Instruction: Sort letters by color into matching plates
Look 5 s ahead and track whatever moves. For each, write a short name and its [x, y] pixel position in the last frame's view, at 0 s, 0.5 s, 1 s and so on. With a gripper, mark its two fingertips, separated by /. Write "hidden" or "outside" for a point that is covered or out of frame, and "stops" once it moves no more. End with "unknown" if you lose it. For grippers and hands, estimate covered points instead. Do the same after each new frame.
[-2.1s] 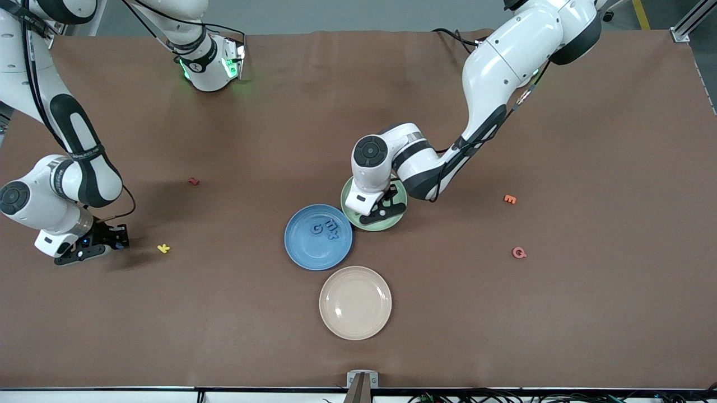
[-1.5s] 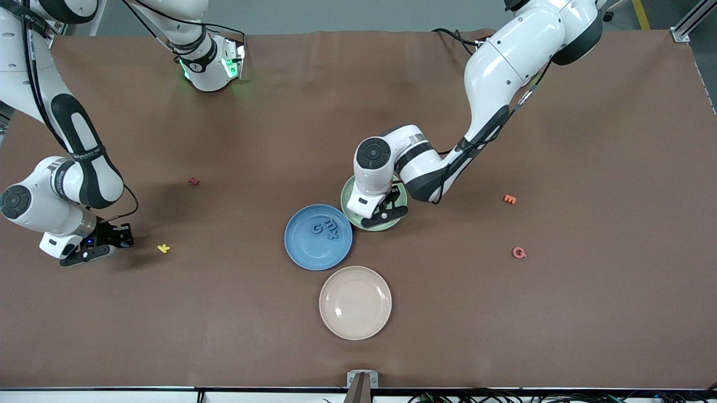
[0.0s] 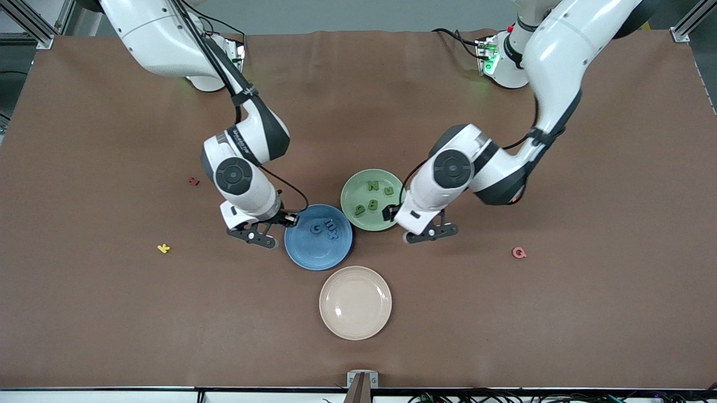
robot's left gripper: [392, 218]/[422, 212] [448, 205]/[480, 205] [535, 213]/[569, 212] [594, 205]/[631, 200] [631, 174]/[673, 169] [631, 169]/[674, 164] [611, 169]/[654, 167] stops
robot's right gripper: [278, 221]/[288, 224] [300, 233]/[309, 236] [310, 239]/[320, 243] [313, 240]/[322, 243] [314, 240]/[323, 244] [314, 241]/[323, 244] [311, 241]/[324, 247] [304, 237]/[331, 248] [305, 237]/[331, 248] [280, 243]/[309, 253] [207, 237]/[242, 242]

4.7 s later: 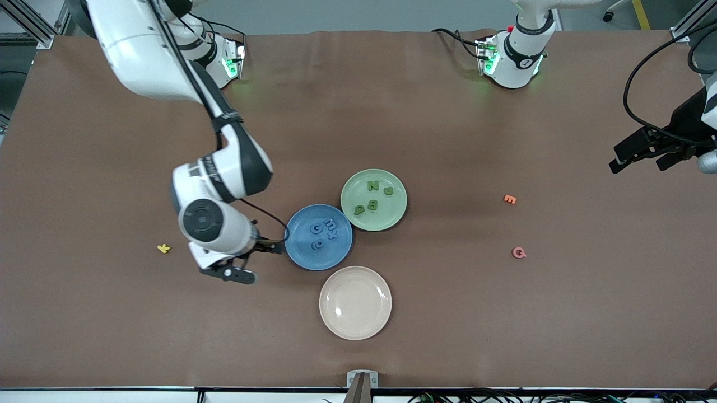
robot's left gripper: [613, 170]/[656, 168] [613, 170]/[657, 168] [607, 161]/[651, 159] [609, 153]/[656, 150] stops
robot's right gripper: [244, 242]/[276, 249] [170, 230]/[207, 231] [93, 202]/[134, 200] [61, 195]/[105, 194] [59, 173]/[103, 172] [47, 140]/[93, 137] [44, 127]/[91, 125] [30, 117]/[78, 115] [25, 110]/[74, 108] [37, 115]/[84, 112] [45, 117]/[90, 114]

